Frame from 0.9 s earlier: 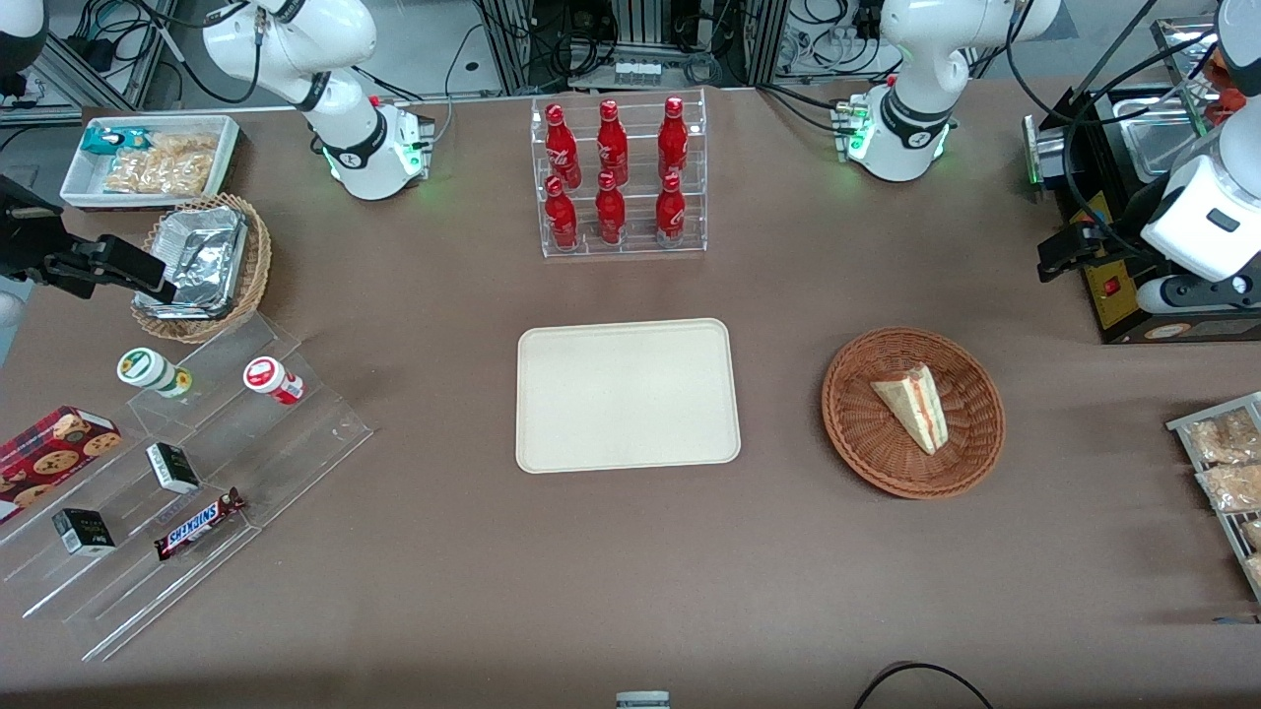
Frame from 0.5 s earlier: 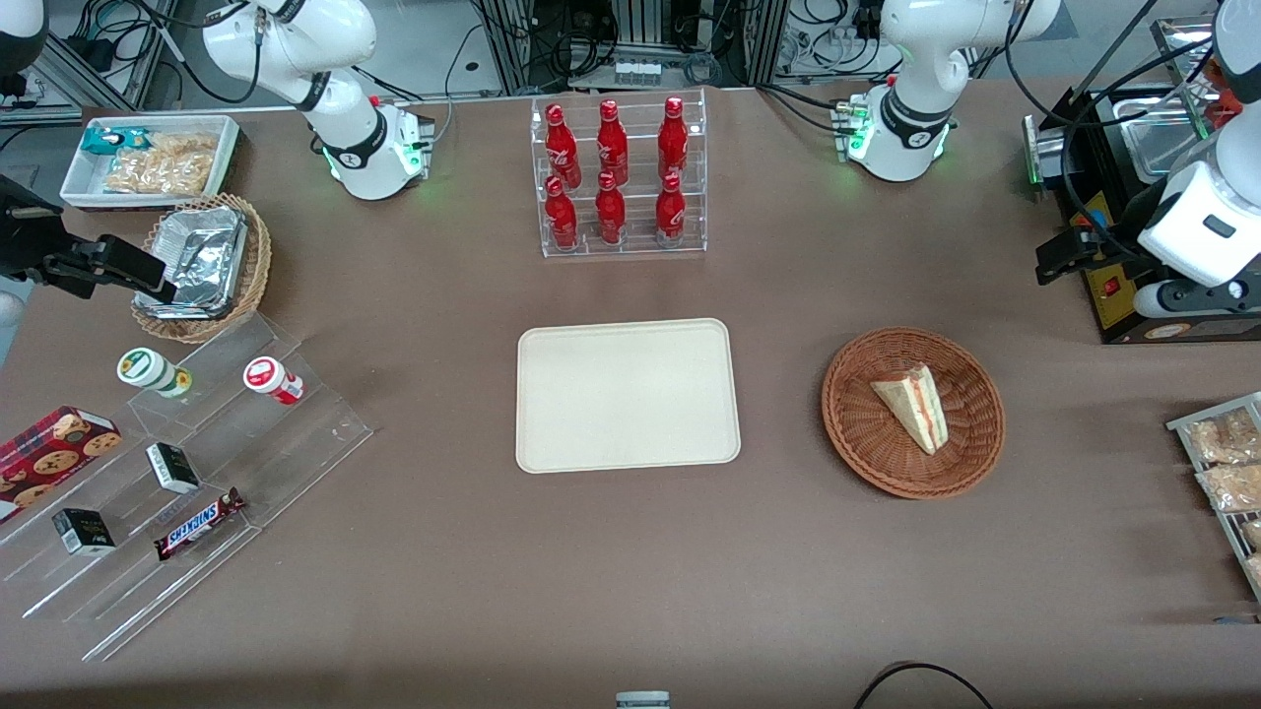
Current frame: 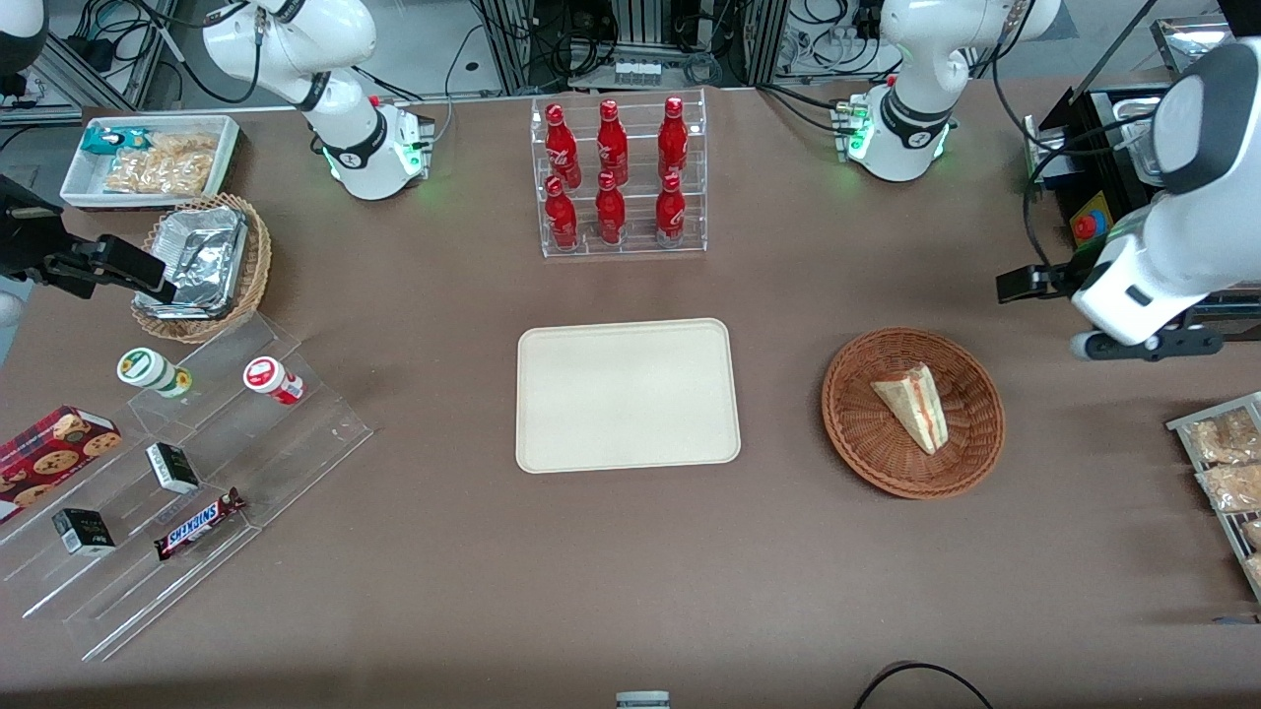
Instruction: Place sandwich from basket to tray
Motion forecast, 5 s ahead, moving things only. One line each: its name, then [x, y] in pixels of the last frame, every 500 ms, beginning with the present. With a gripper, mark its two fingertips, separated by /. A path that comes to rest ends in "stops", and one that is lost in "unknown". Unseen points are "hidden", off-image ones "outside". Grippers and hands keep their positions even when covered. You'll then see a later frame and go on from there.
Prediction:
wedge sandwich: [912, 408] [912, 408] [912, 408] [912, 408] [912, 408] [912, 408] [912, 408] [917, 411] [893, 408] [820, 400] [725, 400]
gripper: [1004, 295]/[1077, 291] [971, 328]/[1037, 324] [939, 359]/[999, 356] [910, 387]/[962, 370] [905, 397]/[947, 369] [895, 398]/[935, 368] [888, 400]/[927, 371] [900, 396]/[915, 385] [905, 382]/[913, 377] [810, 365]/[819, 362] [715, 375]/[724, 372]

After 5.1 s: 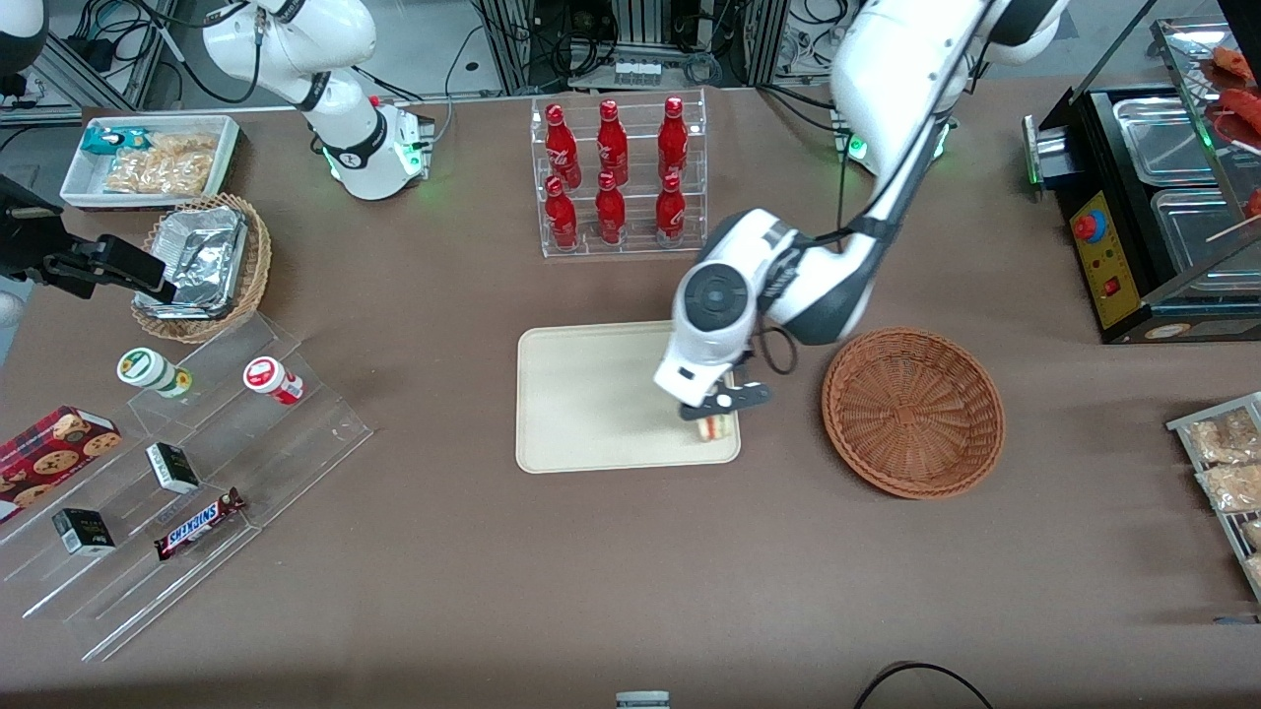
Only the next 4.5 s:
wedge sandwich: [711, 400] [664, 399] [633, 396] stops
gripper: [703, 373]/[711, 371] [642, 371]/[651, 370] [627, 372]/[635, 370] [612, 377]/[642, 371] [596, 371]/[652, 360] [686, 379]/[747, 362] [794, 372]/[857, 358] [900, 335]/[968, 324] [995, 268]/[1072, 265] [1062, 248]/[1144, 241]

